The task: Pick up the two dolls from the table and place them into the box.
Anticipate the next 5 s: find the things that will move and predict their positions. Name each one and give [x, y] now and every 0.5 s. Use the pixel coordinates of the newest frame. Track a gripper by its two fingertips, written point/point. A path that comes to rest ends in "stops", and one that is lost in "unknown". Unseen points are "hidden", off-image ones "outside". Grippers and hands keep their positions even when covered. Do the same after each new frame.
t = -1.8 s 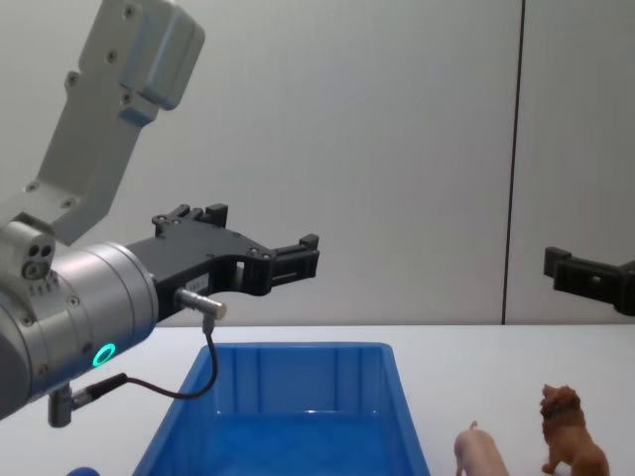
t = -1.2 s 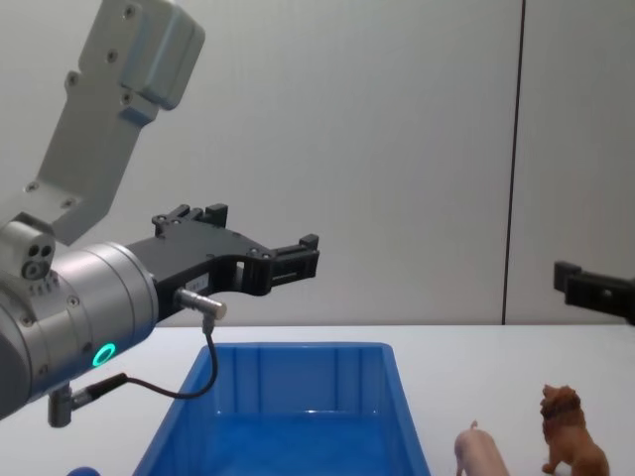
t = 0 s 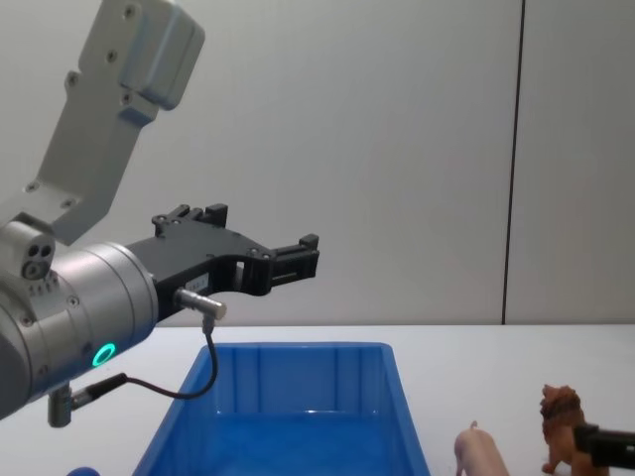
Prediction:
brown toy lion: [573, 436] [573, 435] [573, 435] [557, 375] [503, 341] [400, 366] [339, 394] [305, 422] [272, 450] stops
robot's right gripper: [578, 438]/outside [563, 471]/[630, 450] outside/[604, 468] [570, 413]/[591, 408] [513, 318]/[532, 313] [410, 295]/[428, 291] [320, 330]/[362, 318] [358, 332]/[418, 311] [435, 348]/[495, 325] [467, 409]/[527, 380] [468, 474]/[530, 440]

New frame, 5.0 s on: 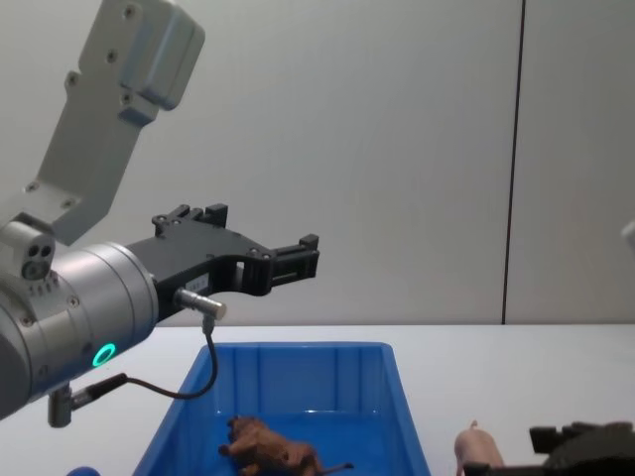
brown toy lion: [272, 450] [272, 450] [272, 450] [272, 450] [272, 450] [265, 447] [255, 444] stops
pink toy pig: [480, 457] [482, 456] [484, 455] [489, 420] [469, 342] [397, 363] [339, 452] [335, 467] stops
robot's left gripper: [223, 218]/[308, 248] [223, 218]/[308, 248] [223, 218]/[308, 248] [223, 218]/[308, 248] [223, 218]/[308, 248] [223, 218]/[308, 248] [223, 218]/[308, 248] [223, 218]/[308, 248] [223, 218]/[307, 248] [187, 228]/[271, 263] [102, 291]/[188, 330]
robot's right gripper: outside/[529, 442] outside/[518, 471] outside [484, 463]/[508, 452] [470, 355]/[495, 346] [393, 320]/[416, 312] [327, 334]/[376, 317] [379, 328]/[437, 305] [450, 328]/[506, 303] [474, 327]/[530, 301] [481, 327]/[537, 301]

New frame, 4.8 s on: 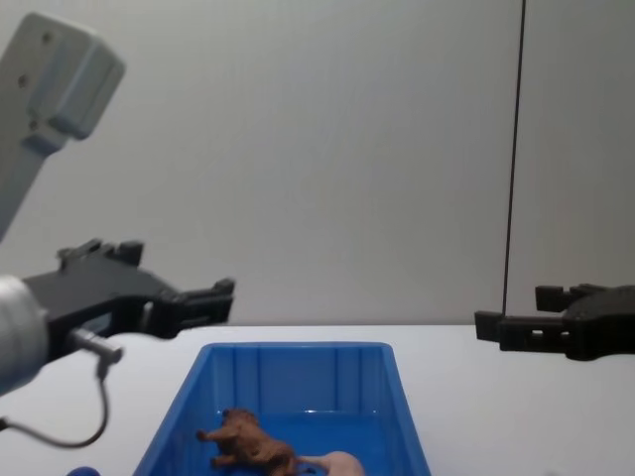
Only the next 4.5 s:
blue rounded toy: [83, 473] [83, 473] [83, 473] [83, 473] [83, 473] [95, 474] [84, 447] [89, 352] [157, 285] [290, 355]
robot's left gripper: [139, 255]/[224, 292] [72, 336]/[159, 377] [40, 402]/[130, 439] [27, 459]/outside outside outside outside [54, 348]/[88, 367] [136, 275]/[169, 295] [205, 239]/[267, 280]

